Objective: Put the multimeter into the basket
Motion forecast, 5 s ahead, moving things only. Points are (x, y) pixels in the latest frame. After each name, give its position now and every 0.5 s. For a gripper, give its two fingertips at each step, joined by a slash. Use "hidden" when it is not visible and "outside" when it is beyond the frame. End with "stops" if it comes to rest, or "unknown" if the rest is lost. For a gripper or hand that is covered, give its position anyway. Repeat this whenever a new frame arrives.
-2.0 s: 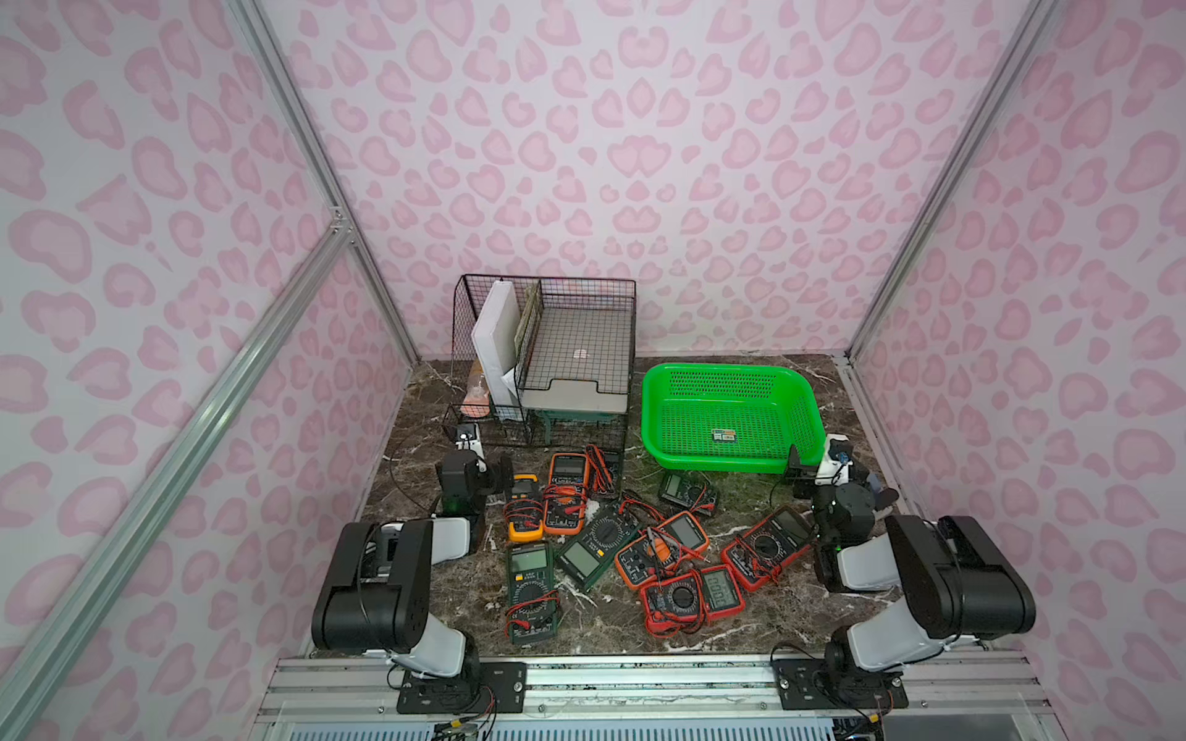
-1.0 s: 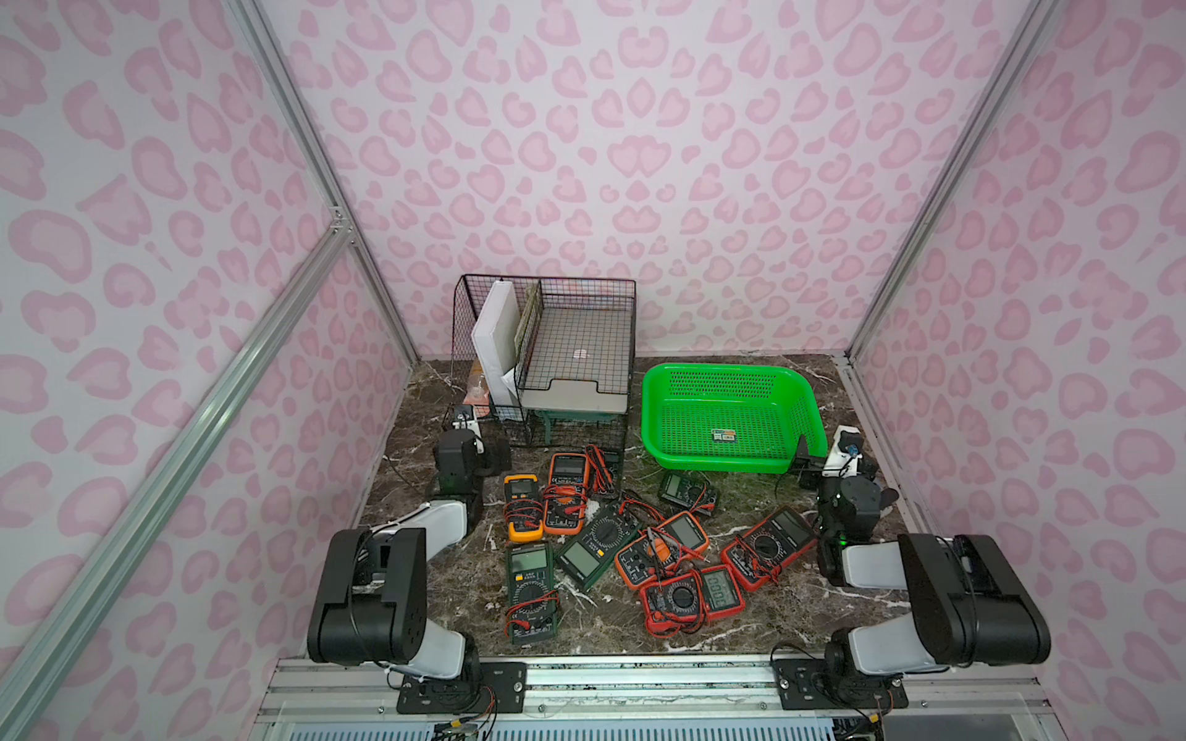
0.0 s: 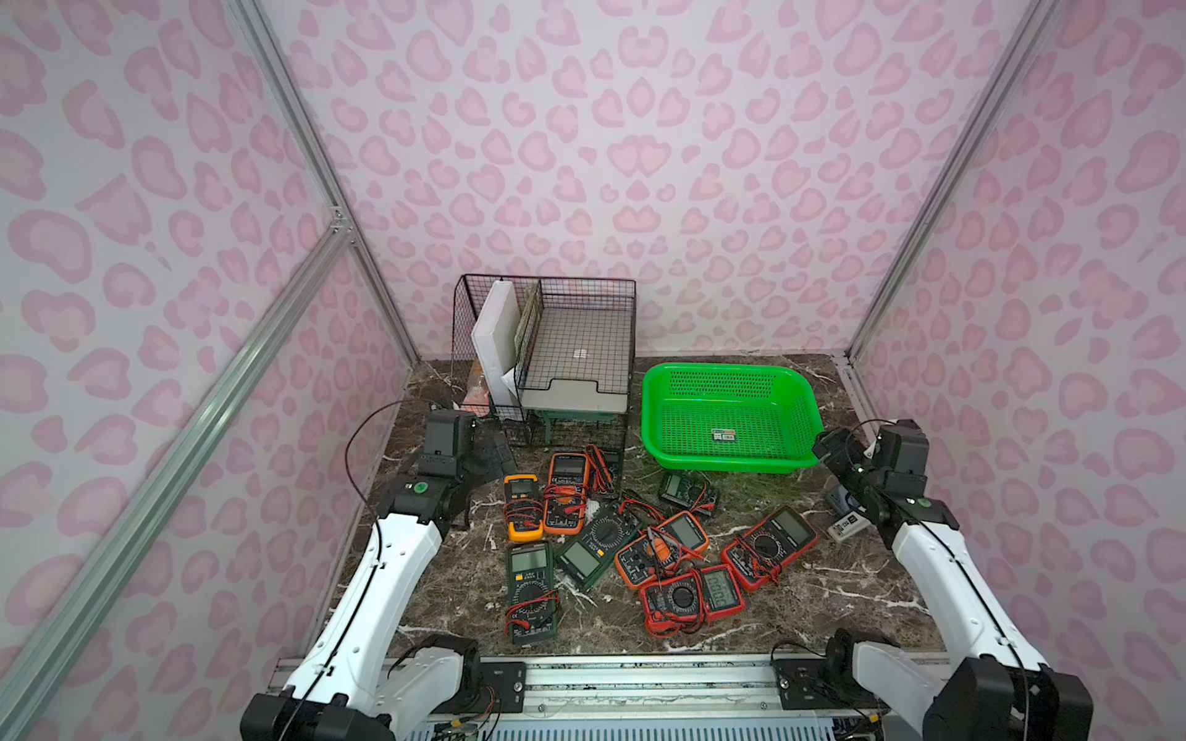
red multimeter with dark face: (767, 548) (767, 548) (767, 548) (767, 548) (767, 548) (770, 548) (772, 547) (776, 526) (749, 447) (720, 406) (695, 398)
left gripper: (445, 441)/(512, 450) (480, 479)/(545, 482) (513, 504)/(576, 506) (521, 509)/(582, 511) (521, 509)/(584, 511) (518, 510)/(581, 512) (516, 511)/(579, 513) (525, 499)/(587, 501) (544, 481)/(604, 483) (554, 474)/(613, 476) (556, 474)/(615, 476)
right gripper: (817, 441)/(851, 491) (793, 498)/(839, 554) (767, 530)/(823, 595) (758, 517)/(813, 582) (752, 515)/(808, 574) (755, 516)/(808, 570) (757, 517)/(808, 565) (758, 499)/(812, 538) (732, 432)/(783, 459) (703, 399)/(749, 415) (676, 393)/(719, 398)

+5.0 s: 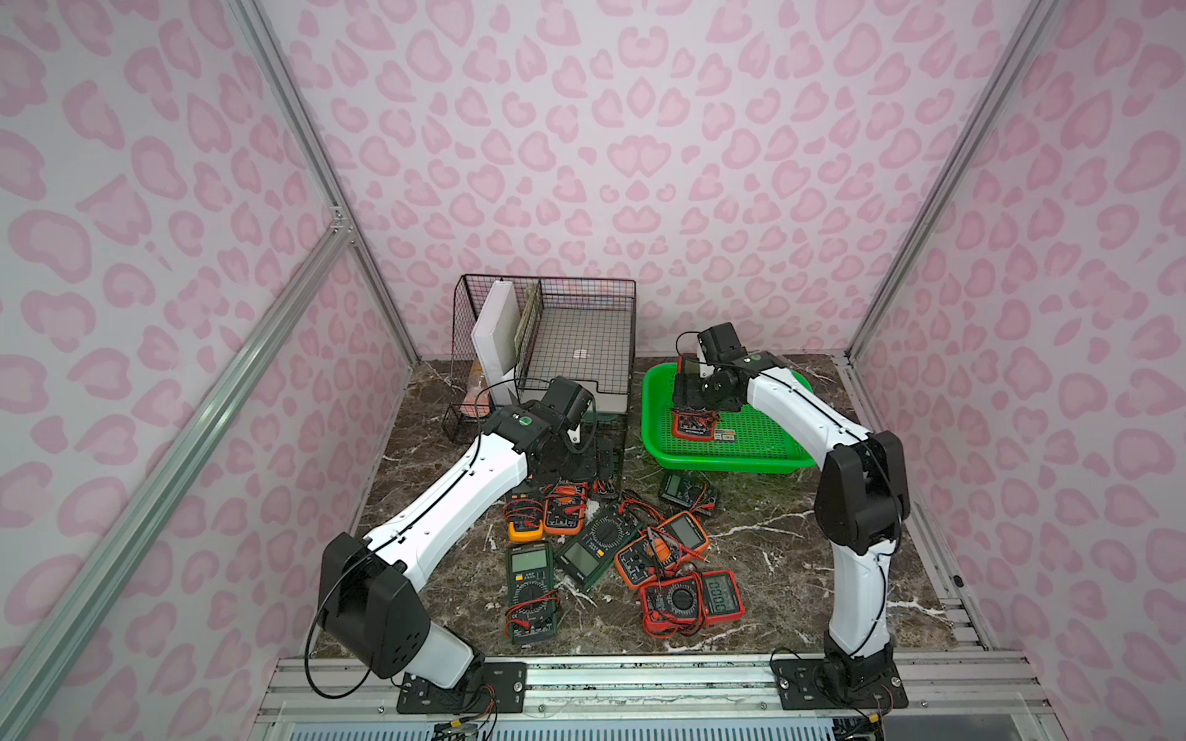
red multimeter with dark face: (695, 398) (685, 409) (676, 419) stops
left gripper: (556, 474)/(615, 476) (556, 476)/(615, 478) (556, 478)/(615, 480) (556, 478)/(615, 480) (554, 493)/(612, 506) (602, 543)/(646, 575) (658, 566)/(676, 617) (675, 573)/(685, 623) (680, 577)/(691, 628) (684, 580)/(696, 632) (686, 582)/(699, 634)
right gripper: (676, 393)/(719, 398) (666, 402)/(709, 407) (656, 409)/(702, 413) (669, 395)/(719, 400) (695, 393)/(741, 409) (736, 429)/(780, 466) (749, 458)/(796, 502) (759, 465)/(807, 512) (767, 468)/(813, 514) (774, 470)/(819, 516) (776, 470)/(821, 516)

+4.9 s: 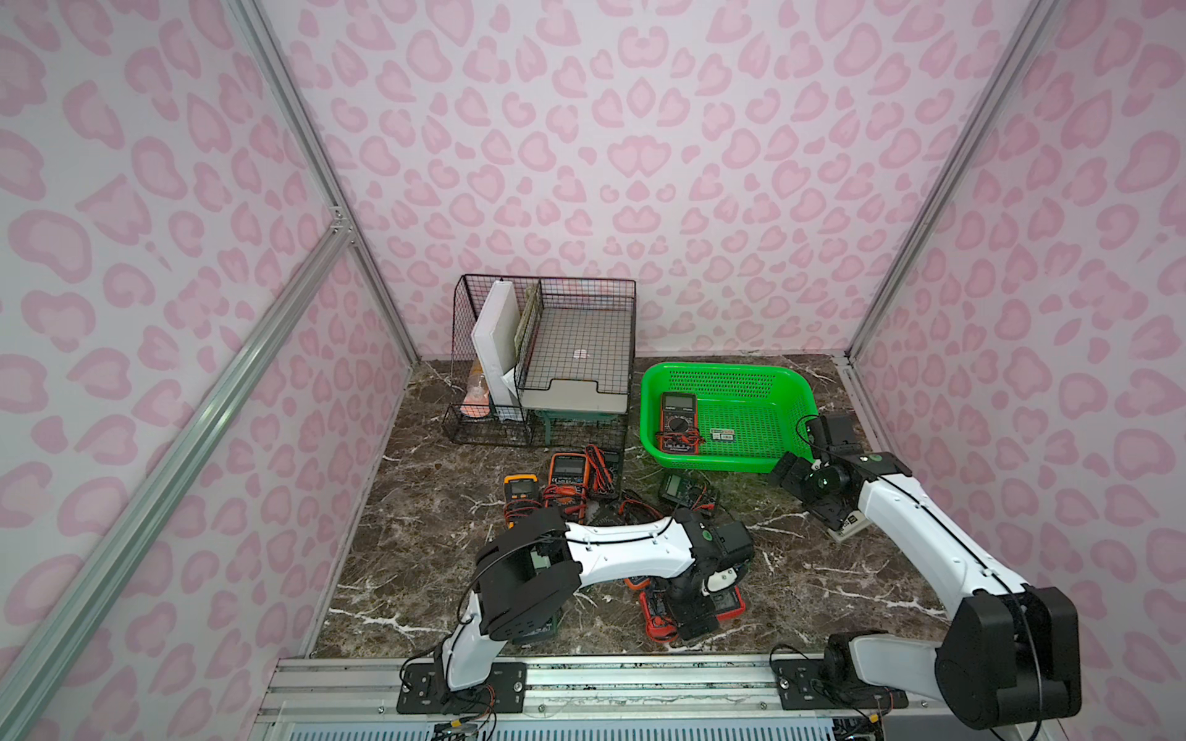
large red multimeter: (693, 602) (699, 602) (725, 576) (729, 519) (730, 451) (725, 416) (726, 408) (728, 409) (726, 413) (729, 421) (730, 422)
left gripper: (686, 582)/(699, 635) (688, 582)/(702, 630) (711, 558)/(729, 604) (706, 508)/(731, 548) (704, 453)/(741, 479) (701, 429)/(742, 441) (704, 424)/(744, 430) (706, 426)/(746, 430) (704, 432)/(745, 435) (700, 432)/(748, 435) (700, 413)/(752, 417)
right gripper: (776, 471)/(821, 517) (776, 467)/(823, 515) (781, 464)/(826, 512) (788, 450)/(832, 496) (785, 436)/(831, 481) (784, 436)/(832, 482) (785, 440)/(833, 487) (785, 443)/(833, 490) (782, 445)/(830, 491) (780, 442)/(829, 486) (782, 432)/(830, 476)

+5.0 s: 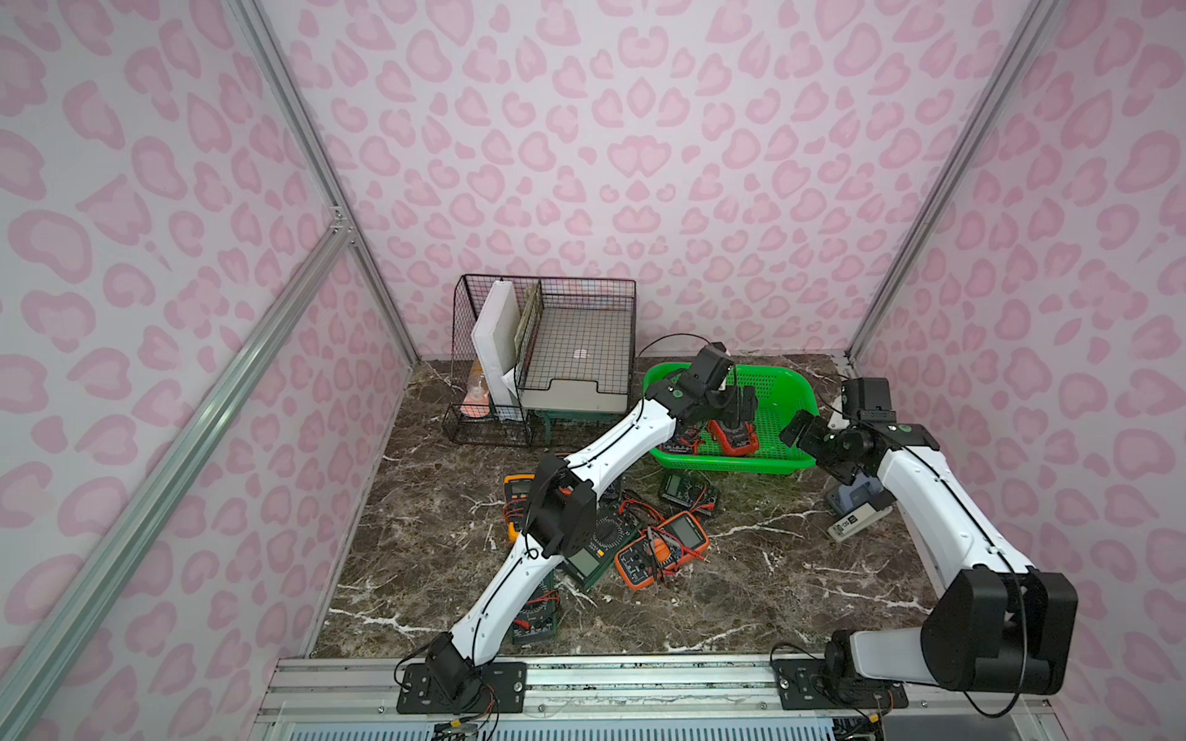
orange multimeter: (660, 550) (660, 550) (660, 550) (660, 550) (660, 550) (660, 550) (661, 551) (667, 557) (674, 563) (680, 568) (681, 570)
left gripper: (700, 413)/(752, 417) (691, 406)/(747, 408) (642, 443)/(694, 449) (614, 458)/(666, 468) (605, 468)/(656, 481) (605, 502)/(651, 525) (619, 536)/(660, 568) (636, 545)/(677, 574) (653, 553)/(694, 581) (623, 549)/(666, 574) (579, 538)/(626, 562)
right gripper: (782, 432)/(830, 476) (771, 409)/(817, 450) (743, 397)/(788, 438) (721, 398)/(767, 435) (720, 394)/(766, 432) (733, 403)/(780, 442) (744, 426)/(792, 467) (749, 438)/(797, 478) (754, 449)/(802, 490) (720, 480)/(771, 523) (677, 517)/(731, 564)

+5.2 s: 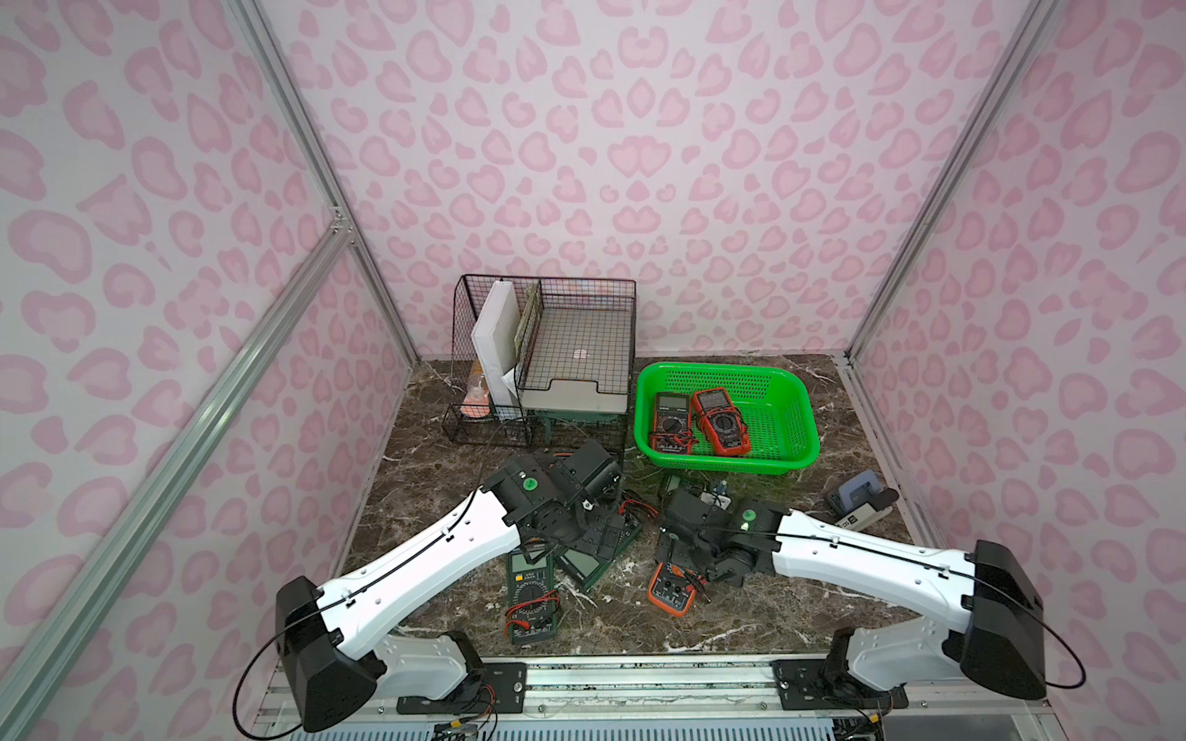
orange multimeter: (682, 571) (682, 571) (682, 571) (682, 569) (706, 542) (731, 516) (757, 482) (789, 422) (781, 414) (772, 413) (771, 423)
left gripper: (561, 534)/(610, 558) (558, 532)/(606, 556) (558, 532)/(606, 556) (560, 532)/(608, 556) (569, 520)/(618, 542) (578, 508)/(628, 528) (592, 494)/(642, 512) (623, 474)/(675, 487) (631, 467)/(683, 479) stops
right gripper: (660, 532)/(715, 580) (639, 543)/(710, 591) (643, 546)/(710, 591) (652, 554)/(704, 582) (680, 525)/(731, 557) (708, 497)/(757, 531) (737, 463)/(785, 498) (767, 409)/(815, 432) (758, 403)/(806, 417) (748, 403)/(796, 409) (744, 408)/(795, 414)

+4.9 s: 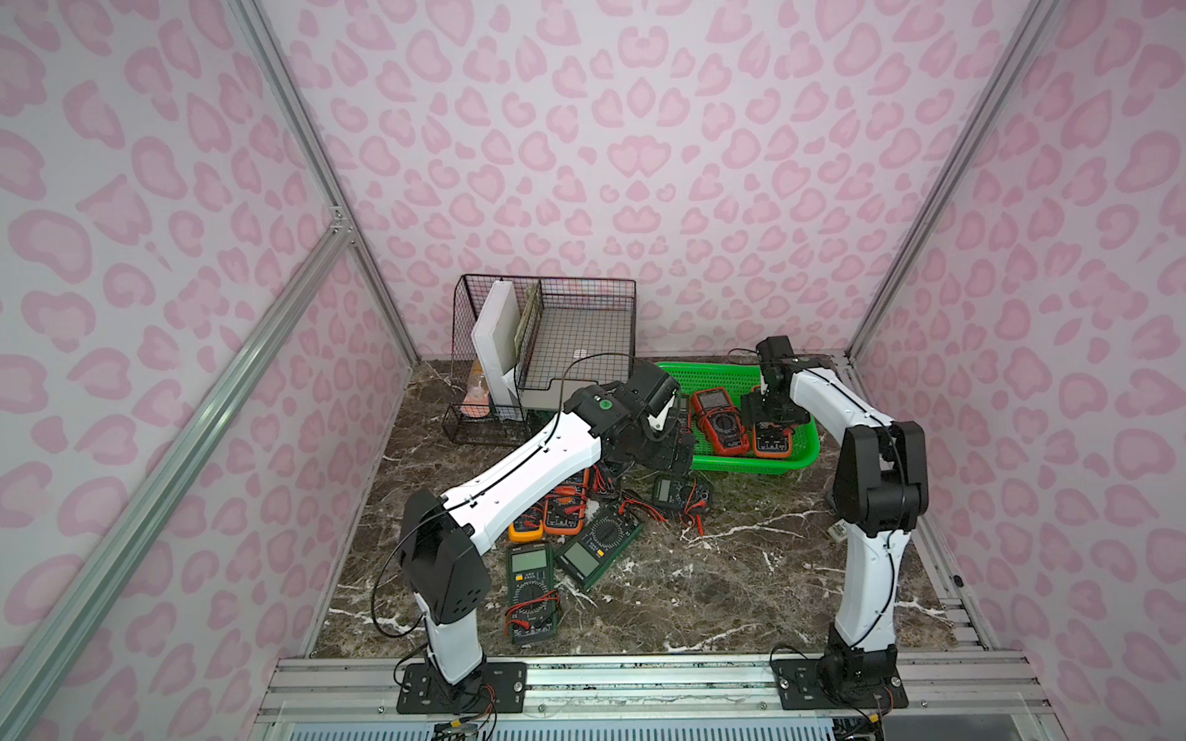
left gripper: (634, 463)/(688, 474) (632, 463)/(686, 474) (616, 477)/(668, 490) (577, 515)/(630, 526) (548, 541)/(604, 549) (521, 565)/(580, 568) (494, 588)/(560, 584) (489, 595)/(564, 586) (492, 597)/(565, 586) (497, 590)/(562, 580) (496, 580)/(558, 570)
right gripper: (745, 409)/(795, 415) (741, 402)/(797, 409) (745, 387)/(801, 397) (725, 413)/(777, 427) (705, 435)/(759, 448) (687, 454)/(743, 465) (678, 459)/(734, 470) (678, 457)/(734, 467) (678, 454)/(734, 463) (676, 447)/(732, 456) (672, 438)/(728, 447)

